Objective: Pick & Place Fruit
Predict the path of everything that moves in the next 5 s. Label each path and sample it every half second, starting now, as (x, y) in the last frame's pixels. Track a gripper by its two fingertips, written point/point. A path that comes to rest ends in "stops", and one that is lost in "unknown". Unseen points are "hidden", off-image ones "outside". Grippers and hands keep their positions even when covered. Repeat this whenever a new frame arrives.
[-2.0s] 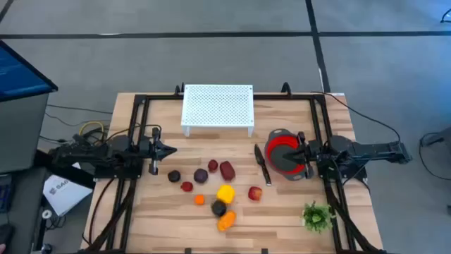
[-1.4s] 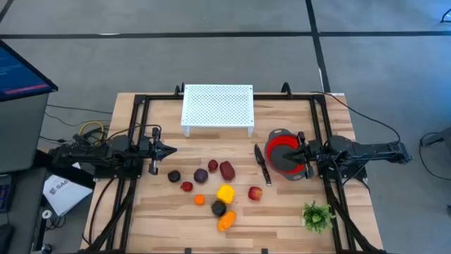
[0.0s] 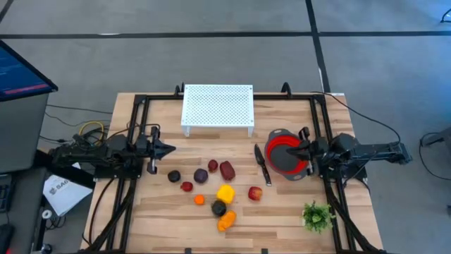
red and gray colander: (286, 154) (286, 154) (286, 154) (286, 154) (285, 157) (282, 157) (268, 156) (250, 136) (241, 93) (240, 82) (241, 82)
robot's left gripper: (176, 148)/(176, 148) (177, 148)/(177, 148) (182, 151)/(182, 151) stops
robot's right gripper: (287, 150)/(287, 150) (284, 136)/(284, 136) (287, 137)/(293, 131) (290, 139)/(295, 133) (291, 140)/(292, 139) (294, 140)/(295, 139) (279, 142)/(279, 141) (254, 106)/(254, 105) (256, 80)/(256, 80) stops

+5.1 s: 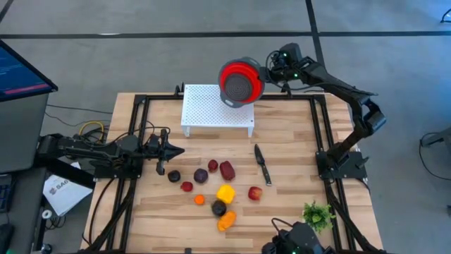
robot's right gripper: (258, 78)/(258, 78) (258, 77)/(258, 77) (253, 81)/(254, 81) (252, 81)/(254, 81) (247, 79)/(252, 80) (251, 69)/(257, 67) (242, 95)/(246, 88) (248, 174)/(248, 169) (258, 192)/(259, 180) (257, 201)/(262, 184) (253, 200)/(259, 187)

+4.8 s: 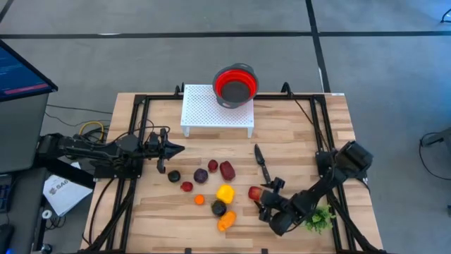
red apple: (255, 193) (256, 189) (251, 171) (240, 108) (235, 85) (234, 85) (235, 85) (241, 91) stops
robot's left gripper: (185, 148)/(185, 148) (185, 148)/(185, 148) (185, 148)/(185, 148) (185, 148)/(185, 148) (185, 148)/(185, 148) (186, 148)/(186, 148) (186, 149)/(186, 149) (186, 149)/(186, 149) (186, 149)/(186, 149) (188, 150)/(188, 150) (190, 171)/(190, 173)
robot's right gripper: (254, 200)/(261, 185) (253, 194)/(260, 184) (248, 174)/(254, 164) (235, 105)/(240, 95) (232, 86)/(238, 78) (231, 90)/(236, 83) (232, 87)/(239, 78) (233, 82)/(241, 72) (228, 102)/(233, 87) (239, 157)/(243, 144) (238, 166)/(243, 153)

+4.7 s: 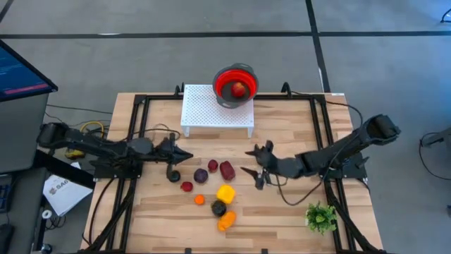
small black fruit: (174, 176) (175, 174) (175, 173) (188, 169) (192, 167) (192, 168) (194, 168) (208, 149) (233, 96) (229, 83) (229, 85)
robot's left gripper: (194, 157)/(194, 157) (181, 172)/(180, 177) (173, 169)/(174, 181) (182, 164)/(184, 174) (187, 163)/(190, 174) (192, 159)/(197, 173) (196, 165)/(198, 175) (213, 143)/(216, 156) (235, 80)/(241, 92) (229, 73)/(236, 84) (224, 74)/(232, 83)
robot's right gripper: (241, 167)/(245, 154) (236, 166)/(241, 153) (232, 168)/(237, 155) stops

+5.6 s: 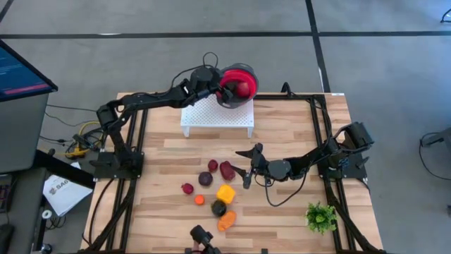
small red pomegranate: (187, 188) (187, 188) (187, 188) (187, 188) (187, 188) (187, 188) (188, 188) (195, 180) (206, 166) stops
robot's left gripper: (224, 74)/(232, 82) (221, 77)/(229, 88) (201, 144)/(201, 159) (184, 171)/(183, 184) (184, 178)/(181, 191) (189, 182)/(185, 194) (191, 188)/(189, 197) (199, 178)/(198, 185) (211, 166)/(210, 171) (212, 162)/(211, 168) (213, 161)/(212, 168)
robot's right gripper: (230, 165)/(235, 153) (230, 166)/(235, 153) (230, 166)/(235, 153) (230, 165)/(235, 153) (229, 165)/(234, 153) (229, 165)/(234, 153) (229, 164)/(234, 152) (228, 166)/(233, 153) (215, 173)/(214, 159) (207, 173)/(203, 161) (205, 168)/(204, 160)

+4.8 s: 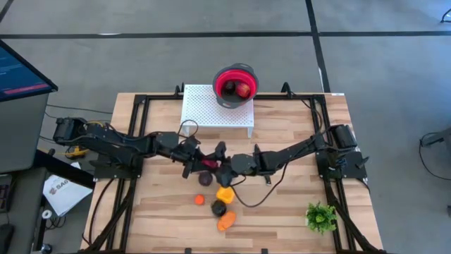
small red pomegranate: (207, 163) (212, 167) (226, 164) (235, 169) (235, 170) (235, 170) (237, 173) (237, 170) (231, 167) (221, 159) (221, 157)
robot's left gripper: (212, 162)/(211, 167) (216, 154)/(212, 168) (214, 169)/(213, 182) (234, 162)/(234, 175) (235, 167)/(234, 178) (236, 166)/(235, 177) (238, 168)/(237, 177) (238, 169)/(238, 177) (232, 164)/(232, 172) (221, 156)/(222, 164) (221, 154)/(222, 161)
robot's right gripper: (205, 168)/(203, 159) (208, 172)/(208, 163) (225, 166)/(223, 158) (234, 176)/(229, 168) (235, 177)/(229, 169) (235, 177)/(229, 169) (235, 178)/(229, 169) (234, 179)/(228, 170) (233, 171)/(228, 160) (241, 172)/(240, 158) (226, 168)/(228, 153)

